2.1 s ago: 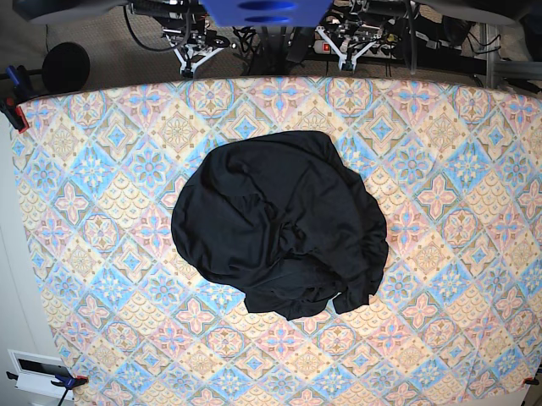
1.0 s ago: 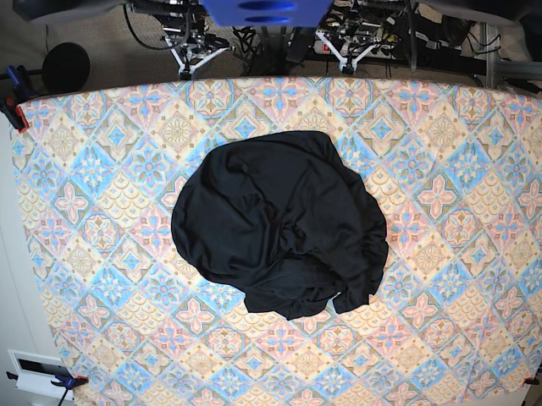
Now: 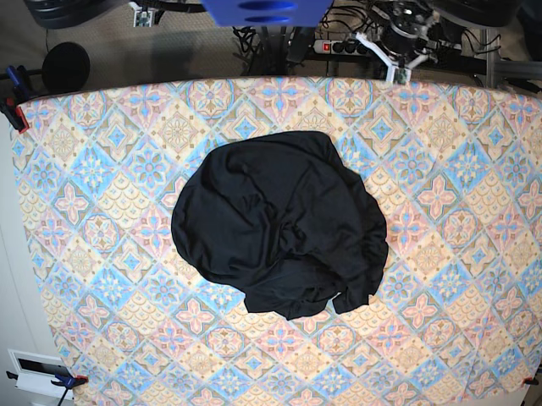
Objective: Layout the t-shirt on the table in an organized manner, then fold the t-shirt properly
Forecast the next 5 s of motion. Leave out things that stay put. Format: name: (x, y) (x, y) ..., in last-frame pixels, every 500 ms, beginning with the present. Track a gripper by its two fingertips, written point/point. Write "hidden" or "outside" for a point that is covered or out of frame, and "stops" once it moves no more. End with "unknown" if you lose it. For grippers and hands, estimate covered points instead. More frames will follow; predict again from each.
robot's left gripper: (379, 82)/(379, 82) (375, 128)/(374, 128) (392, 166)/(392, 166) (395, 233)/(374, 231) (389, 240)/(372, 239) (386, 220)/(364, 221) (382, 241)/(359, 241) (383, 228)/(361, 229) (367, 253)/(356, 253) (388, 330)/(387, 330) (372, 227)/(349, 230)
robot's right gripper: (136, 26)/(136, 26) (116, 96)/(116, 96) (147, 160)/(147, 160) (201, 212)/(193, 214) (237, 203)/(225, 208) (236, 197)/(223, 202) stops

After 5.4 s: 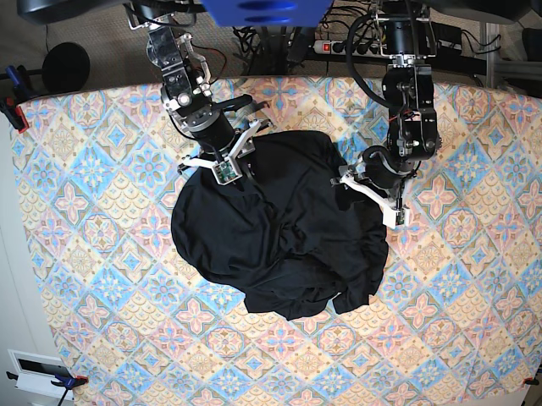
black t-shirt: (282, 224) (282, 224) (282, 225) (282, 225) (282, 225) (282, 227) (296, 250) (300, 256) (298, 249) (299, 245) (300, 241)
robot's left gripper: (367, 209)/(345, 212) (371, 212)/(351, 217) (374, 230)/(353, 234) (369, 227)/(348, 232) (351, 235)/(330, 239) (333, 241)/(332, 241) (342, 339)/(341, 339) (381, 352)/(380, 352) (426, 275)/(425, 276) (375, 182)/(374, 181) (298, 144)/(298, 143)
robot's right gripper: (235, 193)/(223, 198) (235, 194)/(222, 198) (235, 190)/(222, 195) (235, 190)/(222, 195) (235, 190)/(222, 195) (235, 190)/(222, 194) (235, 189)/(223, 193) (215, 200)/(203, 202) (216, 199)/(203, 202) (217, 188)/(205, 190) (199, 190)/(190, 191)

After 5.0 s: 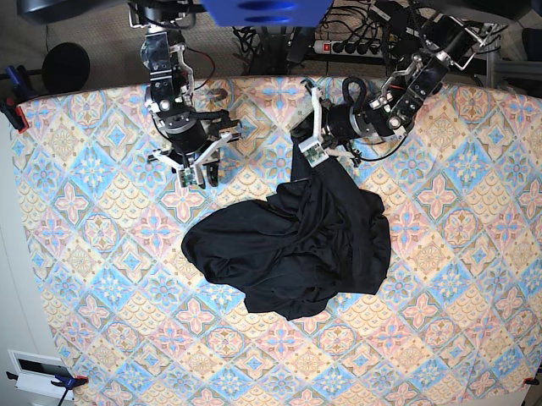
black t-shirt: (300, 240) (302, 233) (305, 228) (308, 220) stops
robot's left gripper: (299, 142)/(299, 141) (331, 109)/(331, 108) (402, 136)/(402, 135) (429, 135)/(428, 135) (424, 133)/(422, 132) (425, 134)/(423, 133) (425, 134)/(423, 133) (425, 134)/(423, 133) (425, 139)/(423, 137) (425, 139)/(423, 137) (425, 143)/(423, 142)
robot's right gripper: (197, 190)/(188, 191) (186, 190)/(177, 191) (178, 191)/(169, 191) (180, 192)/(171, 192) (207, 240)/(194, 235) (193, 218)/(181, 212) (183, 216)/(171, 210) (193, 213)/(182, 205) (228, 198)/(215, 193) (222, 195)/(219, 194) (220, 195)/(219, 195)

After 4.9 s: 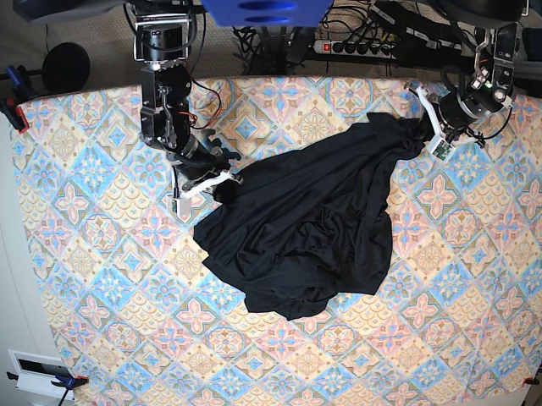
black t-shirt: (308, 217) (304, 214) (298, 211) (289, 204) (270, 200) (256, 199) (247, 202) (238, 205) stops
robot's left gripper: (425, 143)/(423, 142) (418, 146)/(416, 144) (429, 154)/(425, 152) (459, 181)/(436, 173) (443, 209)/(426, 204) (432, 204)/(415, 200) (418, 213)/(400, 206) (365, 249)/(348, 239) (375, 229)/(359, 218) (385, 248)/(369, 241) (369, 248)/(364, 246)
robot's right gripper: (220, 195)/(219, 194) (197, 200)/(196, 200) (178, 204)/(176, 203) (170, 178)/(169, 178) (133, 156)/(132, 155) (70, 192)/(69, 192) (50, 191)/(49, 190) (50, 173)/(49, 172) stops

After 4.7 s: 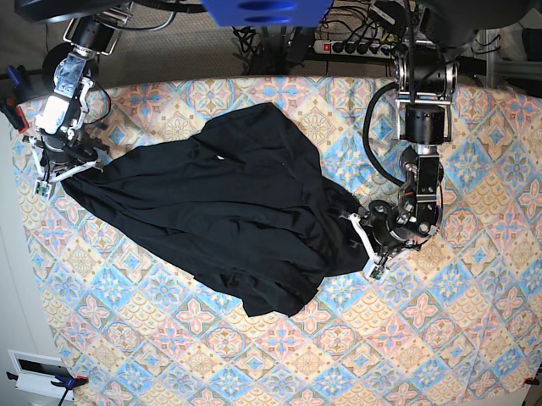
black t-shirt: (237, 206) (238, 206) (239, 207) (240, 208) (240, 208) (245, 206) (266, 197) stops
robot's left gripper: (370, 253)/(355, 247) (390, 239)/(389, 238) (442, 191)/(442, 190) (446, 220)/(422, 223) (382, 247)/(361, 248) (388, 236)/(386, 237) (428, 198)/(426, 198) (427, 195)/(425, 195) (427, 195)/(425, 195) (427, 193)/(425, 193) (427, 188)/(425, 188)
robot's right gripper: (52, 173)/(51, 172) (51, 173)/(51, 172) (52, 173)/(51, 173) (52, 174)/(51, 174) (62, 178)/(61, 178) (62, 178)/(61, 178) (63, 177)/(62, 177) (59, 203)/(45, 196) (143, 209)/(143, 209) (235, 216)/(235, 216) (232, 224)/(232, 224)

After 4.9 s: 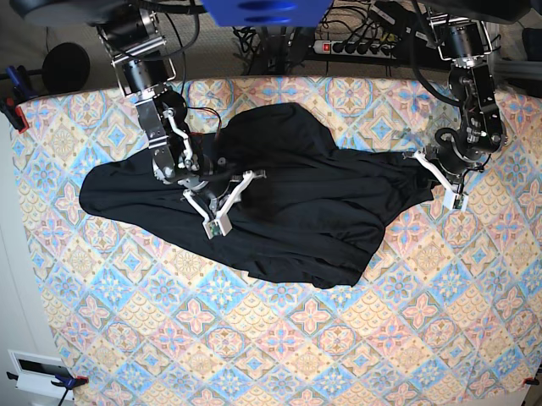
black t-shirt: (266, 196) (260, 198) (257, 195) (257, 193) (263, 189) (266, 188) (269, 189) (281, 193) stops
robot's left gripper: (426, 188)/(424, 188) (426, 170)/(424, 170) (427, 135)/(425, 134) (436, 123)/(424, 118) (460, 186)/(446, 181) (327, 239)/(326, 239) (319, 223)/(318, 222) (391, 249)/(390, 248) (412, 254)/(411, 254) (399, 250)/(398, 250) (399, 250)/(398, 250)
robot's right gripper: (234, 216)/(234, 216) (236, 249)/(236, 249) (229, 265)/(229, 265) (214, 273)/(212, 273) (238, 292)/(226, 292) (160, 263)/(160, 263) (137, 223)/(137, 223) (142, 203)/(141, 203) (117, 200)/(115, 199) (102, 195)/(92, 187) (105, 154)/(96, 141)

